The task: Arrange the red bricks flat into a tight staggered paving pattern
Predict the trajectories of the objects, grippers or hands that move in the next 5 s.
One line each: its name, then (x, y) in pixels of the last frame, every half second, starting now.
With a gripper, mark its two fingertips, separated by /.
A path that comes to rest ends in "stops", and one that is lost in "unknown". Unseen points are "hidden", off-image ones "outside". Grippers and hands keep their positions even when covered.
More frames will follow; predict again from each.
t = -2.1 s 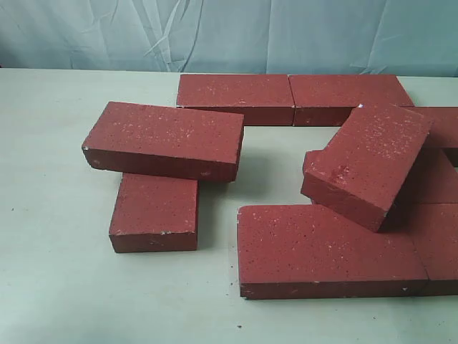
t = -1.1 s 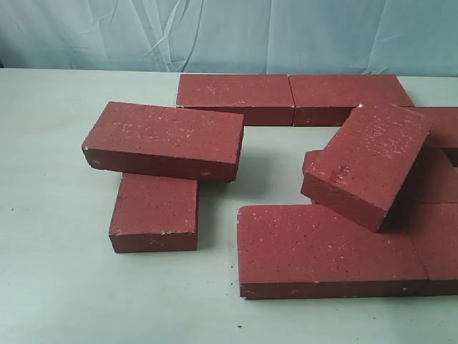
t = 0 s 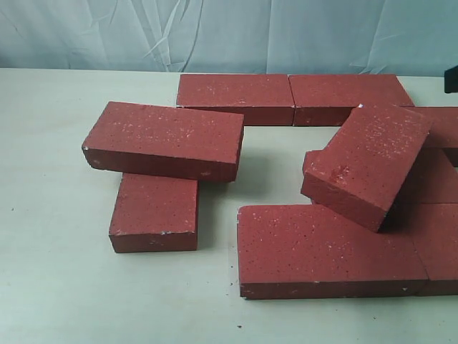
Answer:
red brick with white chip: (367, 166) (367, 166) (367, 166) (367, 166) (368, 160) (375, 134) (309, 108) (203, 137) (89, 171) (195, 110) (280, 114)
robot's right gripper: outside outside (418, 122)/(456, 134) (402, 145)/(438, 160) (408, 155)/(418, 160) (425, 118)/(426, 118) (351, 84)/(353, 85) (227, 119)/(229, 119) (127, 137)/(129, 137) (220, 72)/(222, 72) (329, 109)/(331, 109)

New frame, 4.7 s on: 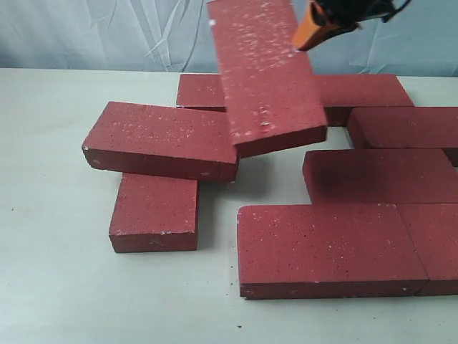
red brick with white chip: (266, 73) (288, 142) (253, 152) (219, 163) (198, 169) (198, 169) (194, 171) (192, 172) (195, 171) (201, 171) (208, 170)
red brick: (165, 141) (165, 141) (128, 149) (92, 157) (70, 161) stops
red brick: (156, 199) (156, 199) (132, 207) (108, 216) (93, 221) stops
robot's right gripper: (302, 44)/(304, 45) (313, 116)/(314, 116) (244, 123)/(245, 124) (219, 133)/(219, 134) (219, 94)/(250, 98) (238, 197)/(238, 197) (210, 204)/(210, 204) (201, 209)/(201, 209) (217, 199)/(217, 199) (256, 160)/(256, 160) (256, 126)/(256, 126)

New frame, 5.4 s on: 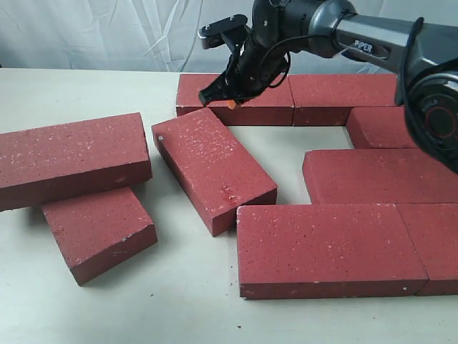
red brick with white chip: (213, 169) (213, 169) (212, 170) (210, 171) (212, 167) (224, 162) (230, 160) (230, 160) (228, 159) (223, 156) (223, 156)
robot's left gripper: outside outside outside outside outside outside outside (52, 150)/(52, 150) (82, 118)/(82, 118) (79, 120)/(80, 120) (79, 123)/(80, 123)
robot's right gripper: (232, 106)/(232, 106) (227, 115)/(227, 115) (192, 118)/(192, 118) (194, 187)/(194, 187) (215, 236)/(215, 236) (229, 196)/(229, 196) (285, 135)/(285, 135) (321, 166)/(321, 166) (302, 175)/(302, 175) (278, 138)/(278, 138) (246, 198)/(246, 198)

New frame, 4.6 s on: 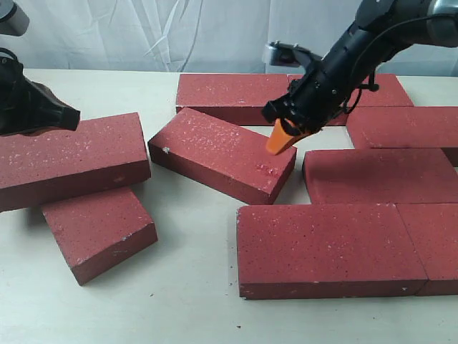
red brick with white chip: (223, 156) (223, 156) (223, 148) (223, 139) (223, 138) (223, 138) (231, 142) (235, 144) (234, 142) (234, 138) (234, 138)
robot's left gripper: (79, 120)/(79, 120) (79, 123)/(79, 123) (79, 123)/(79, 123) (79, 123)/(79, 124) (92, 135)/(92, 135) (94, 135)/(94, 135) (94, 135)/(94, 135) (94, 135)/(94, 135) (95, 136)/(96, 136) (114, 139)/(115, 139) (166, 115)/(166, 115)
robot's right gripper: (268, 153)/(268, 153) (246, 196)/(246, 196) (261, 178)/(261, 178) (254, 150)/(254, 150) (223, 125)/(223, 125) (236, 136)/(236, 136) (265, 137)/(265, 137) (249, 135)/(249, 135) (215, 149)/(215, 149) (211, 137)/(211, 137) (265, 114)/(265, 114)

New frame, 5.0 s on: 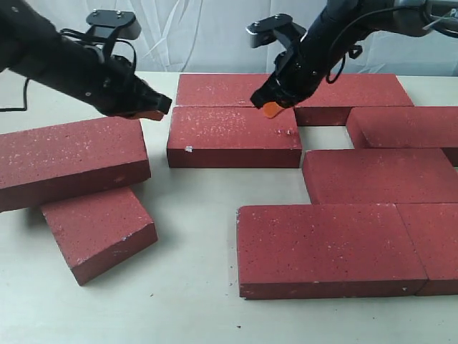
red brick: (93, 221) (93, 221) (93, 221) (92, 222) (91, 223) (91, 223) (89, 223) (84, 225) stops
robot's left gripper: (166, 115)/(166, 115) (197, 133)/(197, 133) (211, 137)/(212, 137) (169, 135)/(169, 135) (174, 126)/(174, 127) (174, 122)/(174, 122) (155, 121)/(155, 122) (167, 132)/(167, 132) (176, 126)/(176, 126) (174, 133)/(174, 133) (179, 134)/(180, 134)
robot's right gripper: (265, 114)/(265, 114) (267, 132)/(267, 132) (276, 138)/(276, 138) (280, 132)/(280, 132) (281, 119)/(281, 119) (311, 117)/(311, 117) (271, 159)/(271, 159) (272, 167)/(272, 167) (275, 174)/(275, 174) (279, 157)/(279, 157) (281, 155)/(281, 155)

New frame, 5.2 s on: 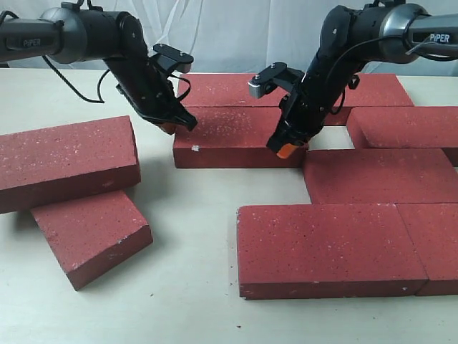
red brick with white chip: (240, 138) (260, 138) (266, 138) (278, 138) (295, 138) (298, 138) stops
robot's left gripper: (181, 134)/(181, 134) (195, 135)/(195, 135) (209, 132)/(209, 132) (219, 136)/(219, 136) (239, 137)/(239, 137) (200, 102)/(200, 102) (66, 72)/(67, 72) outside outside outside outside
robot's right gripper: (281, 153)/(281, 153) (309, 120)/(309, 120) (337, 107)/(337, 107) (352, 109)/(352, 109) (359, 108)/(359, 108) (352, 106)/(352, 106) (233, 135)/(233, 135) (199, 116)/(199, 116) (192, 114)/(192, 114) (187, 121)/(187, 121) (163, 138)/(163, 138)

